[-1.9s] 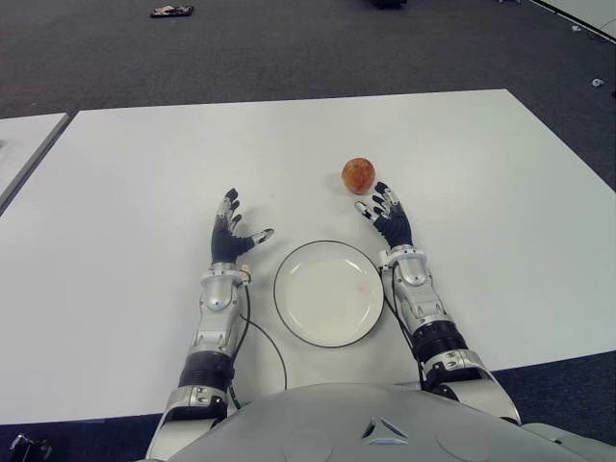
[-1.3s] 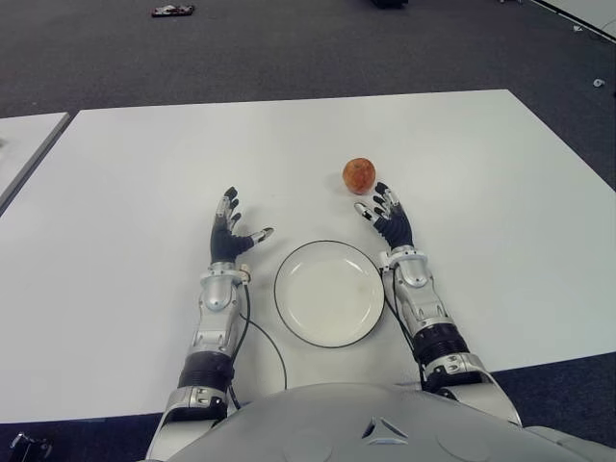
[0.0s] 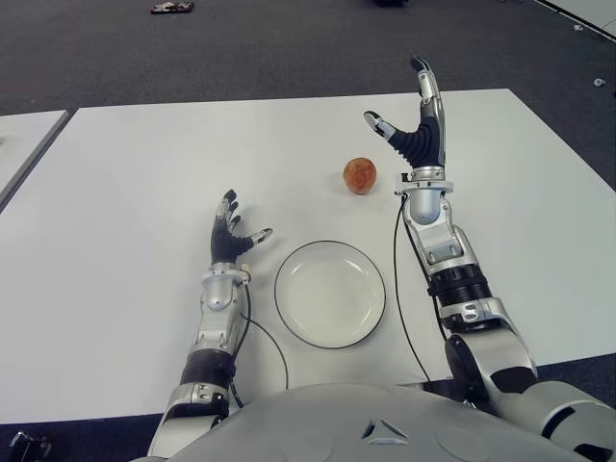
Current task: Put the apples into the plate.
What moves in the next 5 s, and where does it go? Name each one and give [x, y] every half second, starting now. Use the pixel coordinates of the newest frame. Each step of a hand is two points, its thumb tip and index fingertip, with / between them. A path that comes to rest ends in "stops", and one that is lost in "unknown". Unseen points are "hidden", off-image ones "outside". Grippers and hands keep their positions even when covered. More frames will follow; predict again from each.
right robot hand: [366, 114]/[413, 61] [332, 100]/[369, 44] [309, 107]/[335, 49] [302, 137]/[322, 85] [309, 159]/[324, 112] [323, 178]/[335, 135] [336, 185]/[350, 144] [343, 189]/[356, 147] [343, 193]/[356, 152] [340, 197]/[353, 156] [332, 198]/[345, 158]

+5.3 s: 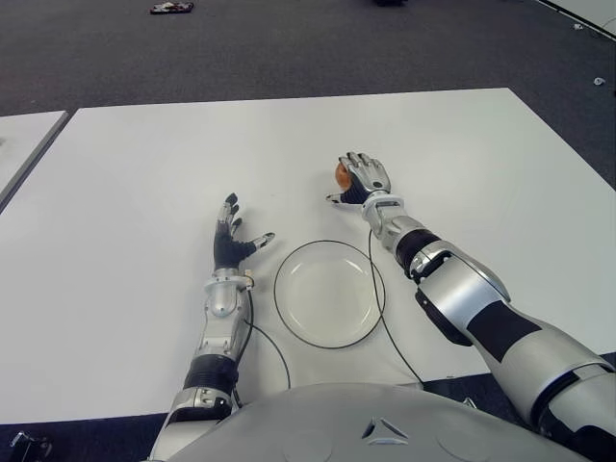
red apple: [351, 176] [351, 176] [351, 176] [354, 177] [360, 178] [362, 180] stops
left robot hand: [273, 235]/[234, 194] [274, 233]/[234, 193] [274, 234]/[234, 193] [272, 237]/[232, 196] [271, 239]/[230, 199] [269, 242]/[227, 201] [268, 244]/[226, 203] stops
right robot hand: [327, 198]/[340, 159] [324, 199]/[336, 159] [326, 200]/[336, 159] [330, 200]/[340, 159] [336, 201]/[346, 160] [341, 201]/[350, 161] [345, 199]/[353, 161] [349, 199]/[357, 161] [354, 200]/[362, 162] stops

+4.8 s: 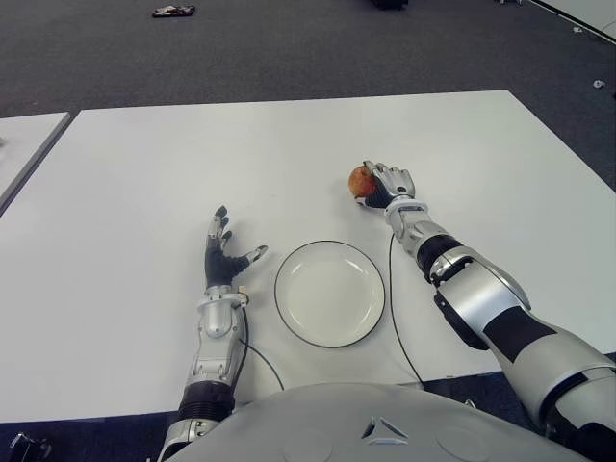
red apple: [365, 182] [366, 183] [365, 184] [366, 184] [366, 183] [367, 183] [362, 176] [361, 157] [356, 143] [351, 126] [346, 128]
right robot hand: [356, 200]/[365, 163] [356, 200]/[365, 163] [357, 202]/[364, 164] [357, 202]/[365, 164] [356, 200]/[368, 163] [356, 200]/[369, 163] [352, 194]/[363, 156] [351, 176]/[361, 134] [346, 164]/[355, 118] [340, 150]/[350, 98] [336, 154]/[344, 98]

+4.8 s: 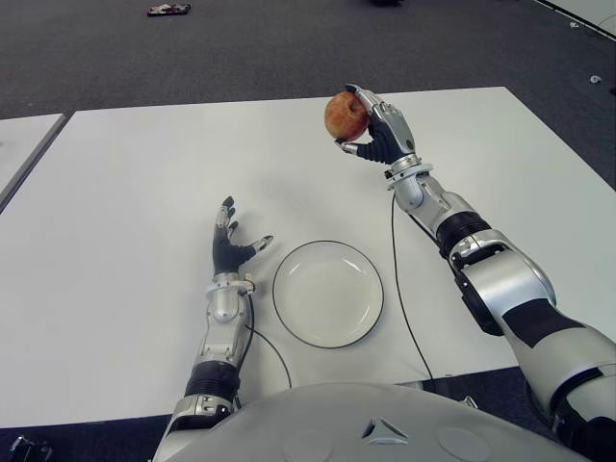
red apple: [346, 116] [344, 146] [342, 176] [340, 208] [339, 233] [336, 247] [333, 263] [332, 276] [331, 280] [329, 276] [329, 270]
right robot hand: [336, 142]/[346, 86] [337, 173]/[339, 116] [337, 205]/[332, 147] [339, 237]/[326, 179] [341, 261]/[320, 206] [341, 274]/[315, 223] [342, 289]/[310, 242] [343, 300]/[306, 257] [342, 304]/[305, 261] [339, 300]/[304, 258] [339, 295]/[305, 254]

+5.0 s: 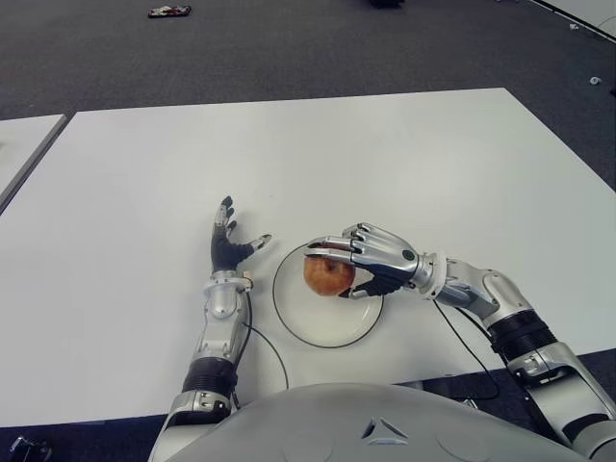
red apple: [329, 270] [339, 289] [344, 289] [352, 287] [356, 282] stops
right robot hand: [339, 295]/[305, 254] [350, 313]/[313, 269] [354, 321]/[312, 270] [355, 324]/[312, 271] [353, 310]/[313, 258] [349, 251]/[316, 190] [357, 163]/[345, 90] [369, 118]/[369, 69] [362, 137]/[377, 111] [353, 168]/[377, 144] [350, 192]/[378, 165]

